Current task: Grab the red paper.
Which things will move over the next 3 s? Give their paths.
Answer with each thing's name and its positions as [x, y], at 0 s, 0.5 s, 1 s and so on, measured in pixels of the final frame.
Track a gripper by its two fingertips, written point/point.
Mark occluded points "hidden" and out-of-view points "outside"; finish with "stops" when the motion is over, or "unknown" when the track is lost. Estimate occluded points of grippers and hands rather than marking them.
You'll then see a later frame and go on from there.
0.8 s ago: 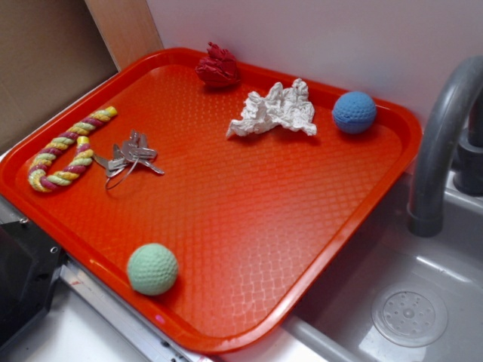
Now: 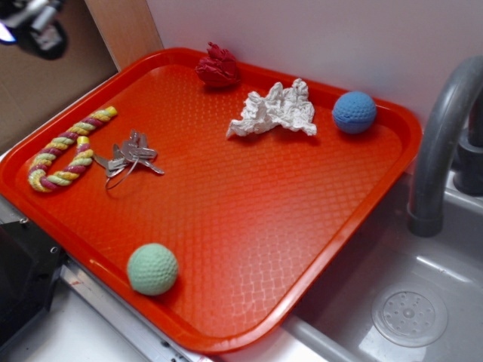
robot's right gripper: [26, 32]/[63, 43] [110, 48]/[149, 53] [163, 52]/[198, 50] [208, 75]/[240, 74] [226, 78]/[255, 83] [225, 84]/[255, 94] [205, 73]/[236, 86]

